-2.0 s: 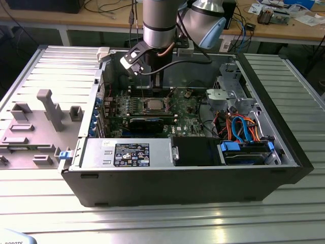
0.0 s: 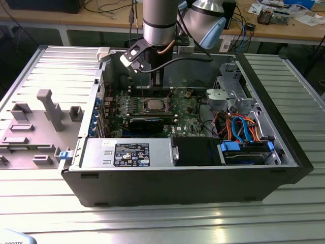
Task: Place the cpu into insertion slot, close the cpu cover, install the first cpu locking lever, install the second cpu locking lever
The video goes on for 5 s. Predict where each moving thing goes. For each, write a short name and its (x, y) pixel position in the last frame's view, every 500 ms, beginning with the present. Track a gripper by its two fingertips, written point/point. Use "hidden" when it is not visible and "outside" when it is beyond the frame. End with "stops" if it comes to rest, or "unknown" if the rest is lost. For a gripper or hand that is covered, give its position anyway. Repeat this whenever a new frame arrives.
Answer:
gripper: (156, 94)/(156, 94) (156, 94)/(156, 94) (156, 93)/(156, 93) (156, 92)/(156, 92) (156, 91)/(156, 91) (156, 89)/(156, 89) stops

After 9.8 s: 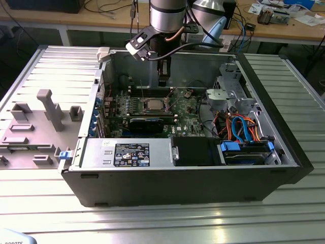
gripper: (162, 86)/(162, 86) (162, 86)/(162, 86) (163, 86)/(163, 86) (163, 86)/(163, 86) (163, 86)/(163, 86) (166, 87)/(166, 87) (169, 88)/(169, 88) (172, 89)/(172, 88) (176, 89)/(175, 89) (181, 90)/(181, 90) (185, 91)/(185, 91)

